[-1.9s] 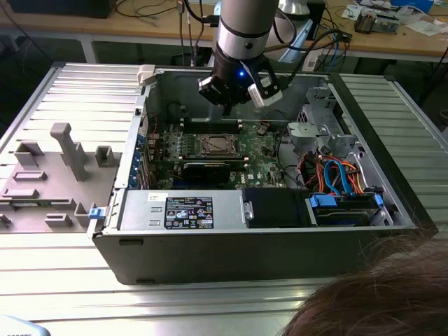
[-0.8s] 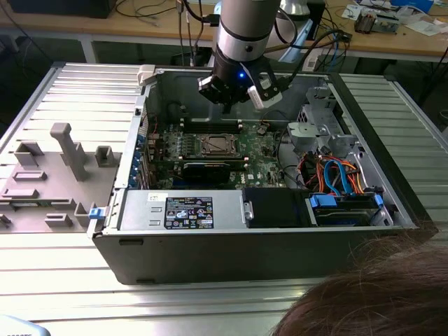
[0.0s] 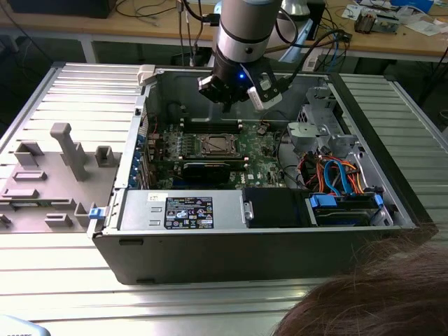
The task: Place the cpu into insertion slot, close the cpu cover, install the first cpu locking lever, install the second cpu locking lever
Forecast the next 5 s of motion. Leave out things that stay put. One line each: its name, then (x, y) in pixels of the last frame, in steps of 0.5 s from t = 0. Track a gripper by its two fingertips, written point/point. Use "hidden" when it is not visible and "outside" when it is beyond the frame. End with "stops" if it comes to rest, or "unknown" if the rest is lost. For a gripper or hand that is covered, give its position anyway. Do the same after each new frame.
gripper: (226, 110)/(226, 110) (226, 109)/(226, 109) (226, 108)/(226, 108) (226, 107)/(226, 107) (226, 106)/(226, 106) (226, 105)/(226, 105) (226, 104)/(226, 104) (226, 102)/(226, 102) (226, 101)/(226, 101) stops

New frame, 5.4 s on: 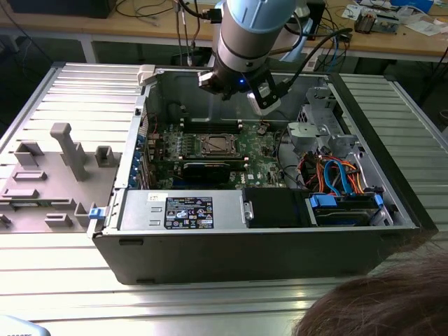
gripper: (226, 97)/(226, 97) (226, 96)/(226, 96) (226, 95)/(226, 95) (226, 94)/(226, 94) (226, 92)/(226, 92) (226, 91)/(226, 91) (226, 90)/(226, 90) (226, 89)/(226, 89) stops

